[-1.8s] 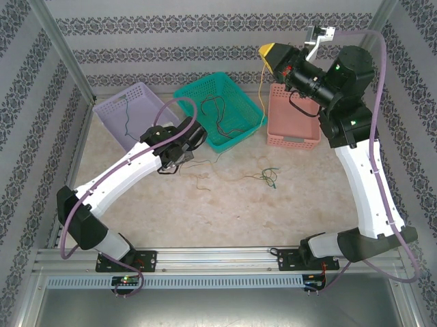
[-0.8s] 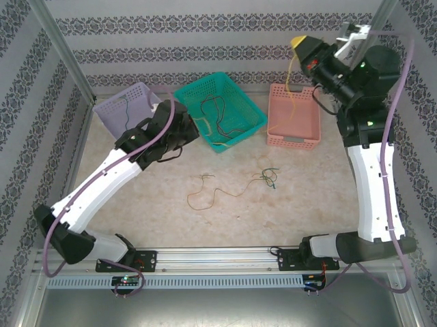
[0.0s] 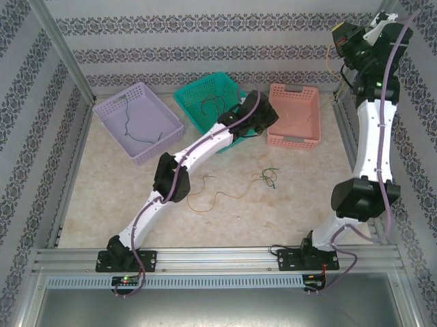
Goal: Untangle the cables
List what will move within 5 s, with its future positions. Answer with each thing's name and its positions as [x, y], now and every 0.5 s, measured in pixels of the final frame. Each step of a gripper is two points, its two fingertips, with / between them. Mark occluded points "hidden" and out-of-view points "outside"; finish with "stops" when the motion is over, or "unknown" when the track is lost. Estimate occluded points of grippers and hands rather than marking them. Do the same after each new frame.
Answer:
short yellow cable: [313, 113] [300, 107] [302, 123] [298, 126] [294, 126] stops
long yellow cable: [220, 191] [220, 191] [220, 191] [220, 191] [220, 191] [220, 191] [220, 191] [220, 191] [217, 190] [204, 188] [191, 186]
green cable: [269, 177] [269, 177] [269, 177] [269, 177] [269, 177] [269, 177] [269, 177] [269, 177] [270, 176] [273, 168] [277, 161]
robot's left gripper: [274, 117]/[274, 116] [274, 118]/[282, 111] [270, 114]/[284, 104] [262, 106]/[278, 98] [211, 112]/[227, 104] [185, 148]/[202, 141] [175, 185]/[187, 182] [203, 190]/[217, 192] [229, 187]/[245, 193] [232, 185]/[247, 193] [216, 184]/[216, 184]
robot's right gripper: [336, 28]/[336, 28] [321, 45]/[321, 46] [316, 56]/[316, 56] [297, 74]/[297, 74] [287, 94]/[290, 99] [299, 78]/[305, 89] [277, 133]/[282, 138] [273, 183]/[279, 187] [271, 183]/[275, 184] [271, 184]/[271, 184] [280, 171]/[281, 171]

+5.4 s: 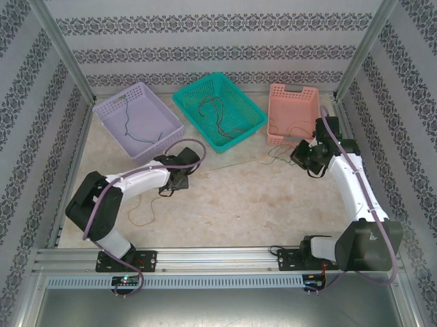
long yellow cable: [181, 184] [182, 178] [183, 173] stops
green cable: [279, 155] [289, 139] [298, 123] [272, 133] [238, 151] [224, 156] [226, 152] [232, 149] [238, 146] [237, 142] [232, 136]
robot's left gripper: [172, 183]/[172, 183] [163, 181]/[163, 181] [172, 175]/[173, 175] [181, 146]/[196, 142] [211, 141]/[223, 141] [215, 148]/[217, 148] [198, 140]/[198, 140] [180, 139]/[180, 139] [182, 133]/[186, 125] [214, 148]/[220, 134] [220, 144]/[220, 142]
robot's right gripper: [295, 160]/[296, 160] [324, 148]/[324, 148] [326, 131]/[326, 132] [268, 143]/[269, 143] [242, 154]/[242, 154] [241, 154]/[241, 154] [256, 147]/[257, 147] [266, 149]/[266, 149] [260, 145]/[260, 145] [244, 146]/[245, 146] [239, 146]/[239, 146]

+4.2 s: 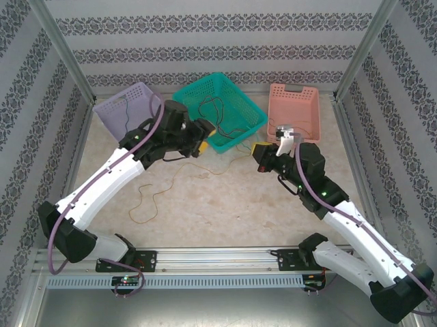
green cable: [240, 145] [235, 140] [230, 134] [222, 127] [223, 133] [222, 137] [217, 142] [215, 139] [215, 129] [214, 125] [211, 129]
robot's left gripper: [206, 143]/[213, 131] [217, 149]/[221, 135] [220, 143]/[220, 143] [215, 119]/[215, 119] [224, 114]/[224, 114] [226, 115]/[226, 115] [218, 118]/[218, 118] [206, 131]/[206, 131] [200, 111]/[200, 111] [203, 108]/[203, 108] [201, 107]/[201, 107]
robot's right gripper: [253, 144]/[253, 144] [241, 146]/[242, 146] [238, 147]/[239, 147] [265, 106]/[276, 108] [226, 133]/[231, 137] [221, 139]/[221, 140] [229, 138]/[229, 138] [225, 147]/[225, 147] [241, 139]/[256, 130] [220, 143]/[228, 143] [218, 140]/[218, 140]

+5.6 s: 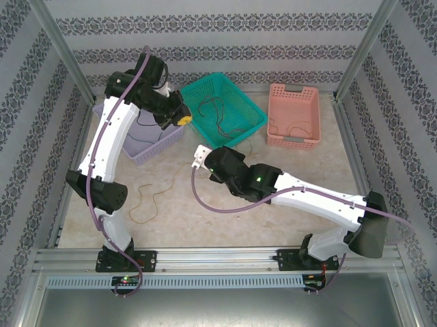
green cable: [203, 141] [205, 136] [207, 134] [211, 144] [222, 152] [229, 156] [221, 152] [206, 146] [183, 135] [158, 122] [151, 124]
robot's left gripper: [188, 119]/[188, 118] [182, 109]/[182, 108] [197, 110]/[197, 110] [199, 112]/[199, 112] [191, 120]/[194, 118] [176, 122]/[185, 114] [201, 135]/[205, 132] [202, 135]/[202, 135] [160, 115]/[160, 115] [142, 105]/[142, 105] [143, 113]/[143, 113]
robot's right gripper: [219, 156]/[219, 155] [225, 162]/[239, 143] [207, 138]/[215, 134] [200, 137]/[200, 137] [203, 142]/[204, 142] [217, 147]/[218, 146] [210, 148]/[210, 148] [208, 150]/[209, 149] [212, 135]/[223, 130] [207, 134]/[218, 131] [204, 139]/[215, 136]

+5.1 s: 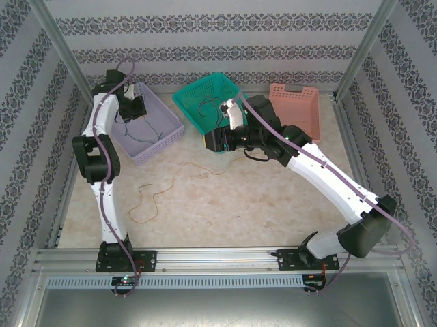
long yellow cable: [183, 172] [183, 172] [183, 172] [183, 172] [184, 171] [185, 170] [186, 171] [187, 171] [187, 171] [192, 172] [205, 174]
robot's left gripper: [144, 115]/[144, 115] [127, 116]/[140, 111] [119, 149]/[127, 140] [133, 196]/[141, 189] [138, 196]/[146, 192] [145, 183]/[145, 183] [142, 174]/[142, 174] [143, 174]/[143, 174] [143, 175]/[143, 175] [143, 175]/[143, 175] [136, 180]/[136, 180]
robot's right gripper: [204, 140]/[215, 137] [205, 140]/[215, 137] [218, 143]/[229, 141] [223, 159]/[233, 158] [229, 161]/[239, 162] [253, 154]/[264, 160] [258, 155]/[267, 161] [257, 147]/[262, 153] [257, 150]/[261, 154] [256, 154]/[256, 154] [299, 105]/[299, 106]

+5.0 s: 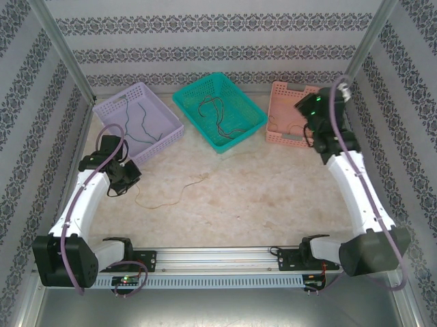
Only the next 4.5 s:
short yellow cable: [290, 126] [290, 126] [290, 126] [290, 126] [288, 133] [288, 143] stops
long yellow cable: [206, 174] [229, 159] [257, 140] [238, 126] [219, 141] [214, 143] [237, 129] [275, 114] [294, 106] [316, 108]
pink plastic basket: [294, 114] [294, 114] [294, 114] [294, 115] [293, 121] [293, 132] stops
robot's left gripper: [135, 181]/[135, 181] [133, 186]/[133, 186] [178, 140]/[178, 140] [160, 83]/[160, 83] [167, 77]/[167, 77] [165, 78]/[165, 78] [129, 110]/[129, 110] [194, 135]/[194, 135] [253, 112]/[253, 112] [290, 102]/[290, 102]
robot's right gripper: [307, 99]/[307, 99] [365, 41]/[365, 41] [330, 52]/[330, 52] [300, 115]/[300, 115] [287, 139]/[288, 139] [287, 154]/[287, 155] [326, 75]/[326, 75] [346, 11]/[346, 12] outside outside

